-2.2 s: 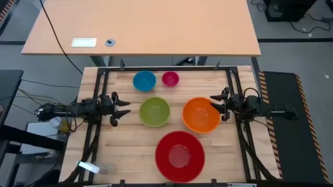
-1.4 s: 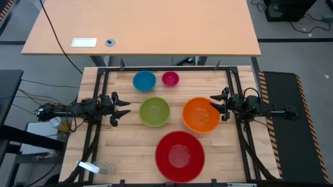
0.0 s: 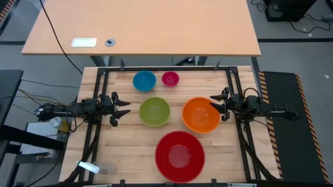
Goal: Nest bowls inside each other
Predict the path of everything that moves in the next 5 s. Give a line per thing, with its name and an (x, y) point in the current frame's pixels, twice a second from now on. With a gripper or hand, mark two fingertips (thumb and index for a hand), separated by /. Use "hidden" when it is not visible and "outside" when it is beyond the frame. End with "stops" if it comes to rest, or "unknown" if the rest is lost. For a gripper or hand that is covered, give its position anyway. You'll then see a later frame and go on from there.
orange bowl: (201, 115) (201, 115) (201, 115) (201, 115) (201, 115) (199, 114) (198, 113) (197, 112) (194, 126) (187, 148) (184, 151)
robot's left gripper: (131, 104)/(131, 111) (130, 103)/(130, 109) (130, 103)/(130, 109) (130, 96)/(131, 101) (134, 94)/(136, 99) (134, 95)/(136, 99) (134, 95)/(136, 99) (134, 94)/(135, 99) (134, 92)/(135, 97) (136, 92)/(138, 99) (136, 94)/(138, 101)
robot's right gripper: (210, 103)/(210, 97) (218, 93)/(219, 87) (222, 89)/(222, 84) (207, 88)/(210, 85) (205, 97)/(208, 92) (204, 103)/(206, 99) (203, 101)/(203, 101) (201, 100)/(201, 100) (194, 113)/(194, 113) (185, 131)/(185, 131) (184, 134)/(184, 133)

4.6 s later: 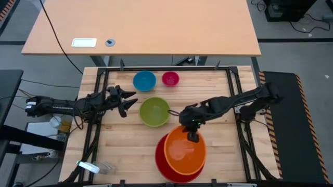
orange bowl: (185, 150) (184, 152) (183, 152) (182, 152) (181, 151) (181, 151) (182, 153) stops
robot's right gripper: (184, 132)/(184, 132) (184, 133)/(184, 133) (183, 137)/(183, 133) (186, 138)/(187, 131) (182, 125)/(183, 118) (185, 126)/(185, 119) (185, 130)/(185, 123) (179, 124)/(180, 117) (166, 107)/(168, 102) (163, 107)/(164, 104) (164, 99)/(164, 98)

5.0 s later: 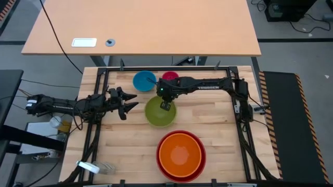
green bowl: (160, 111) (172, 126) (179, 141) (184, 151) (183, 149) (183, 149) (183, 149) (183, 149) (183, 150) stops
blue bowl: (144, 81) (144, 81) (144, 81) (144, 81) (144, 81) (144, 81) (146, 83) (170, 107) (181, 125) (184, 138) (184, 149)
robot's left gripper: (137, 95)/(138, 102) (136, 94)/(139, 100) (139, 92)/(143, 98) (144, 93)/(147, 100) (145, 90)/(147, 97) (145, 89)/(146, 92) (148, 90)/(148, 91) (168, 122)/(168, 122) (177, 142)/(176, 142) (178, 149)/(177, 149) (177, 161)/(176, 161)
robot's right gripper: (164, 99)/(164, 98) (168, 109)/(168, 109) (180, 135)/(180, 135) (181, 138)/(180, 134) (186, 127)/(185, 121) (191, 128)/(190, 123) (193, 125)/(193, 120) (195, 115)/(196, 110) (201, 108)/(202, 103) stops

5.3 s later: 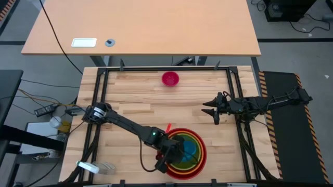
small pink bowl: (170, 79) (170, 79) (170, 79) (170, 79) (170, 79) (170, 79) (170, 79) (170, 79) (171, 78) (172, 76) (175, 90)
human hand: outside outside outside outside outside outside (156, 185)/(156, 176) (155, 183)/(156, 173) (156, 182)/(153, 176) (159, 183)/(150, 181) (160, 183)/(148, 183)
robot's left gripper: (178, 159)/(177, 161) (182, 157)/(178, 166) (179, 154)/(176, 161) (177, 137)/(175, 143) (173, 104)/(173, 109) (162, 82)/(161, 87) (163, 79)/(161, 84) (162, 77)/(159, 80) (165, 80)/(162, 82) (164, 81)/(163, 81) (168, 87)/(168, 87)

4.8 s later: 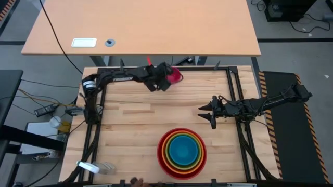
small pink bowl: (172, 75) (178, 111) (184, 139) (186, 149) (185, 149) stops
robot's left gripper: (165, 78)/(165, 78) (173, 110)/(173, 110) (177, 144)/(177, 144) (180, 150)/(179, 151) (182, 149)/(176, 156) (168, 130)/(166, 135) (150, 108)/(149, 113) (134, 105)/(134, 110) (131, 111)/(130, 115) (130, 116)/(129, 120) (129, 117)/(128, 121)
robot's right gripper: (198, 114)/(199, 109) (198, 114)/(199, 109) (200, 113)/(201, 108) (200, 115)/(200, 110) (200, 115)/(200, 110) (205, 115)/(205, 110) (212, 108)/(212, 101) (223, 100)/(223, 94) (221, 101)/(221, 95) (216, 100)/(216, 96) (216, 99)/(217, 94)

